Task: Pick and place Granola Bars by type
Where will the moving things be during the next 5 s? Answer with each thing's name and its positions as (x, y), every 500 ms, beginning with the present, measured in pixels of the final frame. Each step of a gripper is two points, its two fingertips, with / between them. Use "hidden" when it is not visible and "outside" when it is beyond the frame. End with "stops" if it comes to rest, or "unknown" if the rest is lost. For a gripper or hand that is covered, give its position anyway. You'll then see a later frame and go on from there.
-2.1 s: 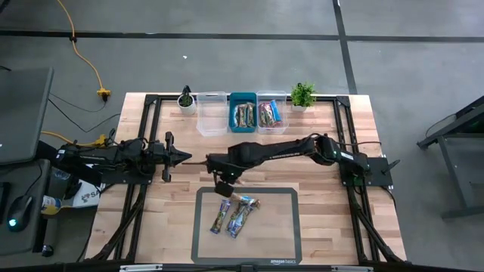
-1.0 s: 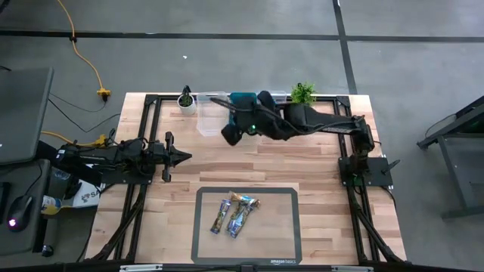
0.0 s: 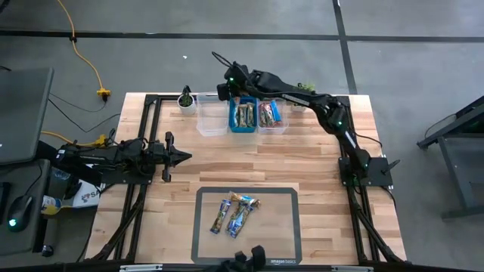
brown-wrapped granola bar: (238, 99) (240, 106) (241, 111) (241, 111) (242, 111) (244, 111) (244, 111) hidden hidden (244, 111) (244, 111)
right gripper: (237, 100)/(242, 99) (238, 106)/(243, 105) (238, 110)/(244, 109) (238, 110)/(244, 109) (237, 110)/(246, 108) (237, 110)/(248, 107) (239, 101)/(249, 96) (244, 109)/(253, 103) (244, 133)/(251, 125) (246, 164)/(249, 153) (250, 191)/(249, 181)

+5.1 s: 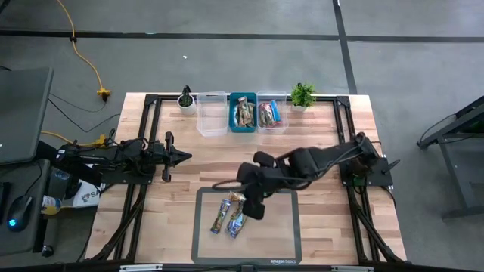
right gripper: (250, 196)/(249, 186) (249, 216)/(246, 206) (247, 236)/(243, 226) (243, 228)/(239, 218) (240, 215)/(238, 204) (240, 204)/(241, 193) (240, 203)/(243, 193) (241, 203)/(244, 193) (241, 202)/(244, 195) stops

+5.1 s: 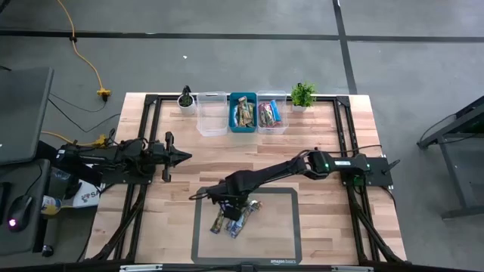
orange-wrapped granola bar: (246, 202) (238, 195) (225, 185) (217, 159) (224, 133) (235, 110) (245, 98) (244, 102) (242, 109) stops
right gripper: (243, 204)/(244, 199) (235, 197)/(237, 192) (222, 186)/(225, 182) (216, 160)/(219, 157) (221, 134)/(225, 131) (231, 110)/(236, 106) (242, 97)/(246, 95) (241, 102)/(246, 100) (239, 108)/(244, 107) stops

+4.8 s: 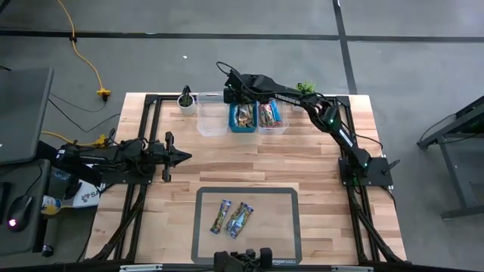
right gripper: (239, 108)/(244, 107) (237, 108)/(245, 107) (236, 107)/(245, 106) (235, 104)/(246, 102) (227, 94)/(237, 92) (215, 100)/(221, 101) (213, 132)/(217, 132) (213, 174)/(217, 168) (212, 212)/(214, 203) (215, 238)/(210, 229) (227, 228)/(219, 222)

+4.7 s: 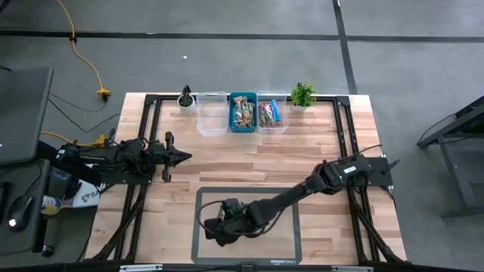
light blue granola bar: hidden hidden (242, 222) (242, 222) (242, 222) (242, 222) (243, 222) (246, 223) (248, 216) (251, 214) (258, 215)
dark blue and silver granola bar: hidden hidden (236, 217) (236, 217) (236, 217) (237, 217) (238, 217) (242, 220) (244, 214) stops
right gripper: (222, 234)/(215, 227) (231, 224)/(222, 218) (244, 219)/(231, 214) (245, 220)/(233, 214) (245, 221)/(233, 215) (245, 220)/(235, 216) (244, 220)/(237, 217) (247, 222)/(240, 219) (250, 215)/(243, 213) (253, 212)/(244, 210) (260, 212)/(248, 210)

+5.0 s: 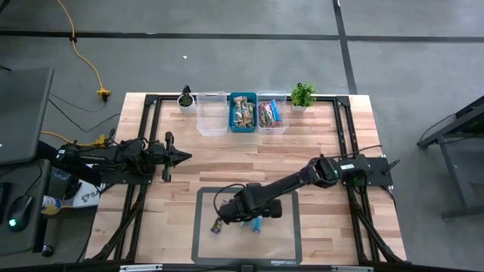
light blue granola bar: (258, 215) (258, 215) (257, 215) (256, 215) (256, 215) (257, 218) (247, 215) (236, 189) (231, 152) (222, 127) (212, 108)
right gripper: (260, 212)/(248, 210) (262, 214)/(251, 212) (262, 215)/(252, 213) (259, 215)/(254, 214) (259, 215)/(254, 214) (259, 217)/(255, 216) (248, 213)/(245, 215) (238, 187)/(235, 191) (232, 151)/(229, 154) (223, 125)/(221, 128) (212, 108)/(213, 109)

